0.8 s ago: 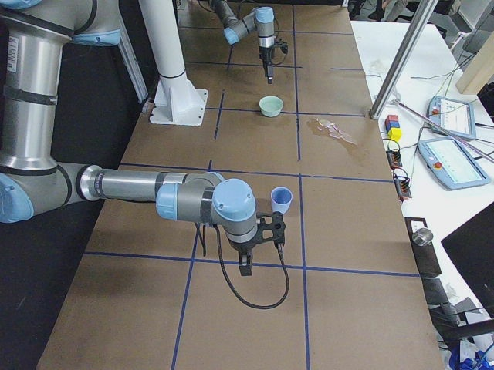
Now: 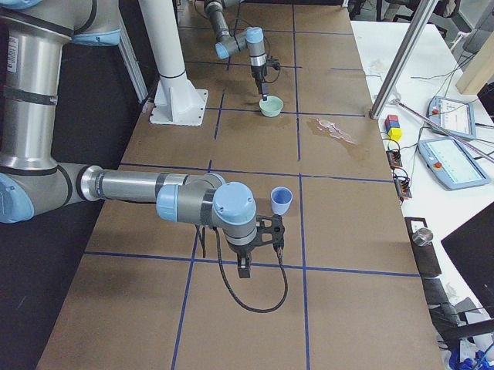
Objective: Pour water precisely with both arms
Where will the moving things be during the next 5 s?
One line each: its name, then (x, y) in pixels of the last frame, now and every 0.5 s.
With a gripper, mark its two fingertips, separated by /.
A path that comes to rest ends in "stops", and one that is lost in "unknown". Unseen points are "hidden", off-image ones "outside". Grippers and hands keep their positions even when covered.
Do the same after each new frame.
light green bowl: (271, 106) (270, 106) (269, 106) (274, 93) (279, 80) (278, 60) (276, 35) (275, 37) (274, 39) (275, 41) (276, 43)
robot's left gripper: (263, 99)/(267, 105) (264, 104)/(267, 108) (268, 106)/(268, 106) (275, 96)/(275, 97) (279, 79)/(279, 79) (280, 57)/(280, 57) (278, 39)/(278, 39) (276, 40)/(276, 40) (276, 42)/(276, 42) stops

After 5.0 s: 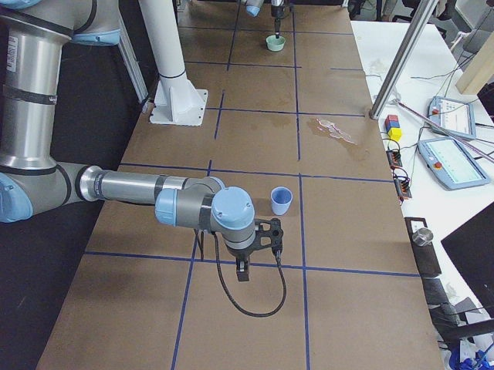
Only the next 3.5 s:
robot's left gripper: (279, 40)/(279, 43) (281, 34)/(280, 38) (286, 15)/(284, 20) outside outside stops

